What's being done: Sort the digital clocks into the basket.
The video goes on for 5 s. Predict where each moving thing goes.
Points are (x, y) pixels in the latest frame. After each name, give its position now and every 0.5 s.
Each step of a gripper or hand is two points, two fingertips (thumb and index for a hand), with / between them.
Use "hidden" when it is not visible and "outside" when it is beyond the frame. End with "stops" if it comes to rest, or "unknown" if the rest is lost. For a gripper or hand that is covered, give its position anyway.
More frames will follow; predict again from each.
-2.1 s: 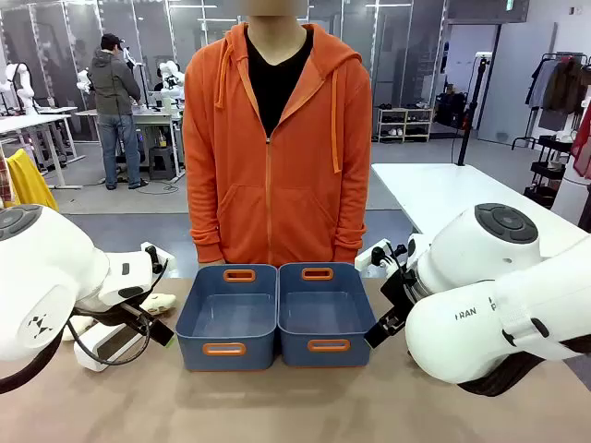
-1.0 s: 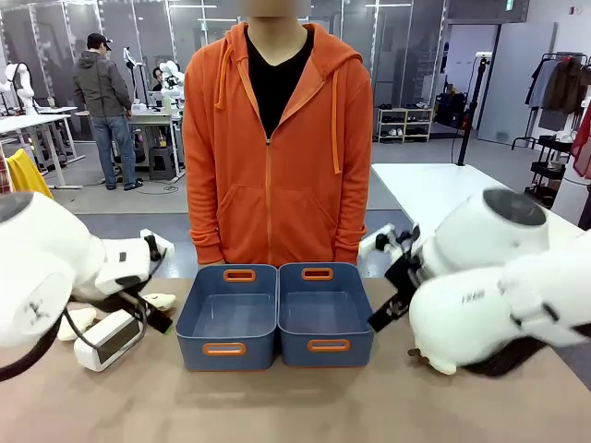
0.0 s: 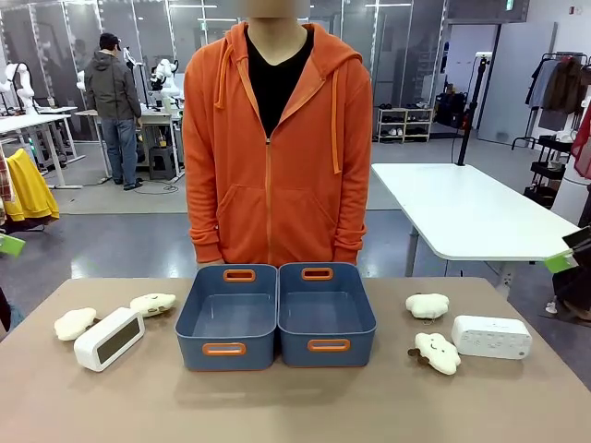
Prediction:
white cloud plush toy: (153, 304) (153, 304) (173, 285) (206, 254) (239, 222) (275, 263) (311, 303) (318, 311) stops
hand on the left: (222, 281)/(214, 292) (175, 279)/(159, 290) (178, 264)/(158, 277) (213, 240)/(193, 256) (249, 216)/(228, 234) (271, 231)/(256, 246) (292, 247)/(284, 258) (229, 283)/(223, 293) (227, 286)/(221, 296) (246, 280)/(239, 289) (265, 274)/(258, 283)
hand on the right: (337, 282)/(344, 293) (337, 282)/(344, 293) (342, 282)/(349, 292) (351, 282)/(357, 292) (360, 282)/(366, 292) (354, 272)/(360, 280) (348, 261)/(354, 269) (350, 261)/(356, 269) (357, 262)/(362, 269) (364, 263)/(368, 269) (372, 264)/(374, 269)
robot's right gripper: (565, 244)/(547, 264) (554, 239)/(537, 261) (556, 239)/(538, 260) (556, 239)/(538, 260) (556, 239)/(538, 260) (555, 244)/(545, 273) (522, 265)/(540, 301) (487, 287)/(495, 316) (488, 306)/(497, 332) (483, 326)/(495, 351) (485, 344)/(488, 352)

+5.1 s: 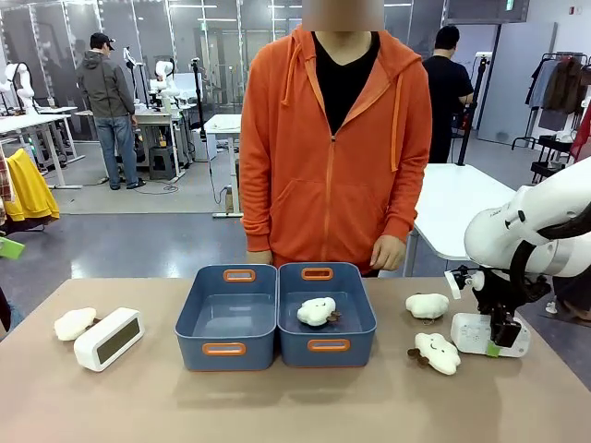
white digital clock: (490, 335) (510, 321) (522, 313) hidden hidden hidden (482, 224) (413, 248) (326, 277) (240, 307) (222, 320)
white cloud plush toy: (428, 305) (421, 303) (395, 277) (346, 272) (324, 320) (334, 333) stops
hand on the left: (269, 273)/(261, 281) (271, 265)/(264, 272) (268, 261)/(262, 267) (257, 261)/(252, 268) (245, 263)/(239, 272) (235, 274)/(228, 284) (229, 279)/(221, 289) outside outside outside outside
hand on the right: (373, 264)/(375, 269) (392, 281)/(399, 296) (380, 268)/(392, 286) (329, 263)/(338, 277) (297, 305)/(305, 323) (352, 256)/(353, 265) (355, 247)/(356, 253) (357, 256)/(360, 262) (365, 265)/(369, 273) (372, 274)/(377, 283) (366, 279)/(371, 288)
robot's right gripper: (482, 337)/(490, 356) (485, 331)/(492, 345) (558, 305)/(567, 320) outside outside outside (511, 226)/(517, 247) (336, 246)/(343, 267) (243, 289)/(248, 309) (223, 314)/(228, 332) (217, 307)/(223, 335)

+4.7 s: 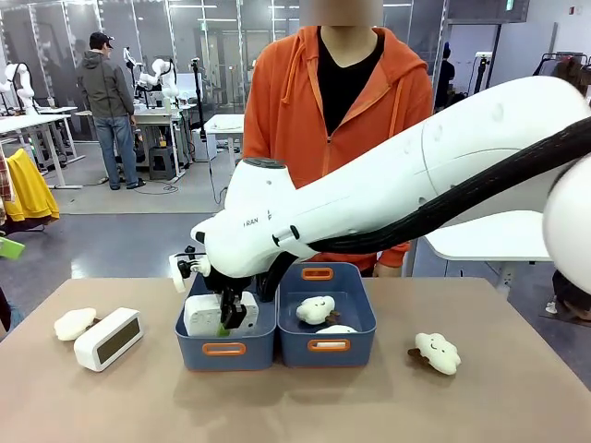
white digital clock: (221, 315) (223, 324) (221, 325) (221, 327) stops
white cloud plush toy: (76, 323) (76, 323) (76, 323) (76, 323) (76, 323) (83, 317) (120, 288) (158, 259) (258, 260) (329, 296) (338, 313)
hand on the left: outside outside (215, 267)/(207, 273) (178, 266)/(176, 274) (109, 278)/(103, 287) (108, 308)/(73, 324) (140, 280)/(110, 296) (171, 251)/(147, 268) (265, 247)/(249, 271) (333, 282)/(325, 305) (309, 297)/(302, 314)
hand on the right: (374, 276)/(379, 285) (360, 281)/(366, 290) (331, 281)/(337, 290) (316, 280)/(321, 289) (312, 277)/(318, 287) (315, 272)/(321, 282) (330, 274)/(336, 282) (345, 275)/(350, 283) (360, 274)/(366, 282) (373, 272)/(379, 278) (374, 271)/(379, 276)
robot's left gripper: (18, 254)/(0, 239) (18, 254)/(0, 239) (18, 254)/(0, 239) (18, 254)/(0, 239) (18, 253)/(0, 239) (17, 253)/outside (17, 253)/outside (17, 253)/outside (17, 253)/outside (53, 282)/(28, 262) (101, 318)/(71, 299)
robot's right gripper: (217, 316)/(222, 334) (220, 302)/(224, 327) (225, 287)/(229, 317) (221, 293)/(226, 323) (221, 284)/(223, 313) (301, 232)/(288, 255) (433, 266)/(409, 280) (535, 263)/(502, 270) stops

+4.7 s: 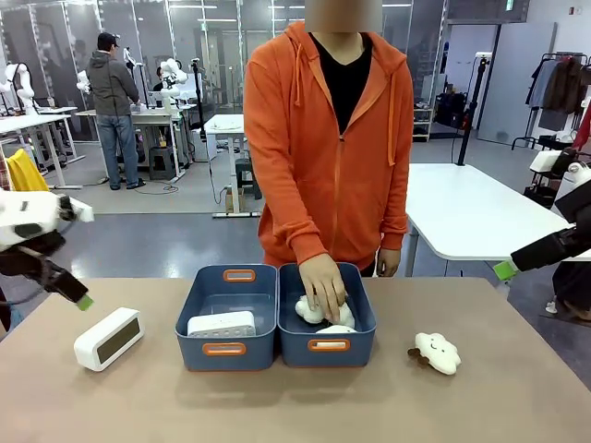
white digital clock: (109, 339) (109, 339) (109, 339) (108, 337) (107, 333) (87, 287) (120, 259) (185, 259) (215, 276) (225, 300) (229, 307)
white cloud plush toy: (437, 353) (437, 353) (437, 353) (437, 353) (437, 353) (437, 353) (437, 353) (437, 353) (437, 353) (424, 325) (401, 286)
hand on the left: (343, 302)/(336, 322) (286, 294)/(279, 309) (230, 286)/(222, 297) (223, 277)/(215, 287) (249, 269)/(241, 279) (258, 268)/(250, 277) (262, 267)/(254, 277) (265, 265)/(258, 274) (270, 260)/(263, 269) (268, 260)/(261, 268) (258, 264)/(252, 271)
hand on the right: (379, 271)/(383, 276) (370, 270)/(376, 276) (362, 269)/(368, 275) (358, 270)/(364, 276) (357, 271)/(364, 279) (366, 270)/(370, 276) (393, 271)/(397, 278) (421, 292)/(428, 303) (415, 329)/(424, 344) (406, 314)/(427, 339) (387, 278)/(405, 298)
robot's left gripper: (84, 304)/(55, 286) (105, 324)/(78, 303) (120, 338)/(92, 321) (122, 355)/(101, 346) (119, 347)/(103, 340) (74, 298)/(68, 289) (131, 272)/(130, 261) (203, 278)/(201, 263) (222, 293)/(219, 278) (227, 303)/(221, 282) (220, 299)/(213, 275)

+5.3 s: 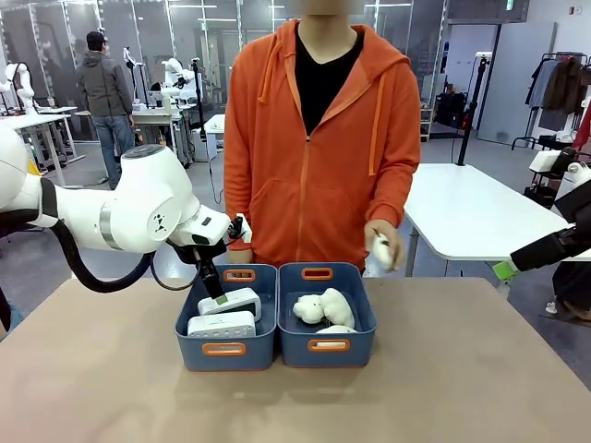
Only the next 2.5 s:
white cloud plush toy: (337, 309) (343, 316) stops
white cloud plush toy: (381, 251) (342, 289) (319, 310) stops
hand on the left: (250, 266)/(244, 274) (242, 268)/(235, 276) (239, 270)/(232, 279) (252, 274)/(245, 283) (253, 281)/(246, 291) (238, 281)/(231, 291)
hand on the right: (368, 249)/(389, 260) (325, 283)/(336, 299) (315, 278)/(320, 298) (385, 241)/(378, 252) (366, 251)/(367, 258) (359, 251)/(361, 258)
robot's left gripper: (223, 301)/(215, 277) (223, 301)/(216, 277) (204, 245)/(194, 232) (118, 204)/(110, 200) (71, 233)/(64, 223) (69, 236)/(61, 227)

